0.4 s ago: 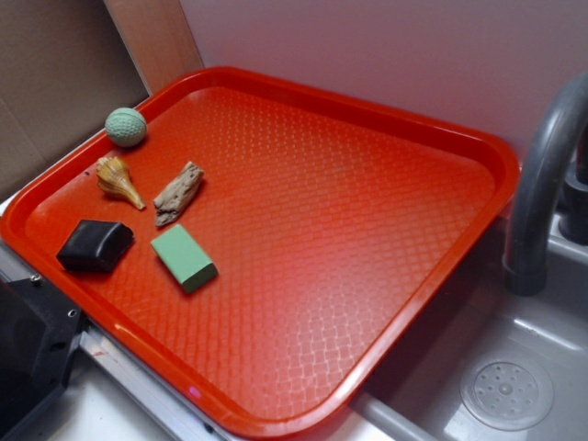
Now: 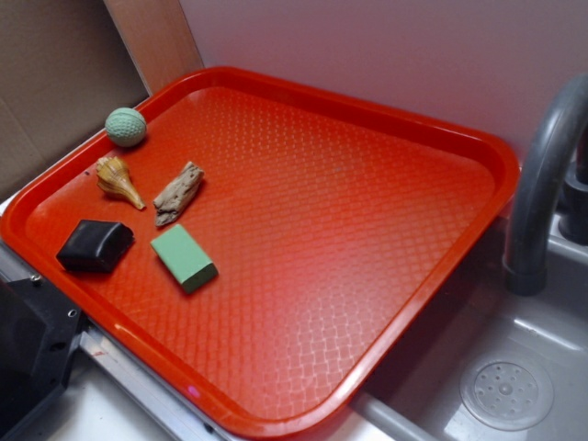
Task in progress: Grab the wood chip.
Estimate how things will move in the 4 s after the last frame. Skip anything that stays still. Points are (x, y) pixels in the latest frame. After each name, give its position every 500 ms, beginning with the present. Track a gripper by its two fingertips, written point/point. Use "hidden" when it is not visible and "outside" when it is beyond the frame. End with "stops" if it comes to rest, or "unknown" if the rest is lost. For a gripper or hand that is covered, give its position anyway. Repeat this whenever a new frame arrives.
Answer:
brown wood chip: (178, 193) (178, 193) (178, 193) (177, 193) (179, 195) (183, 197) (184, 196) (159, 206) (120, 119)
robot's right gripper: outside (94, 49)/(137, 69) (172, 115)/(211, 133) (187, 178)/(226, 195) (177, 196)/(216, 216) (196, 200)/(222, 215) (199, 200)/(219, 212) (189, 196)/(210, 208) (141, 101)/(169, 106)

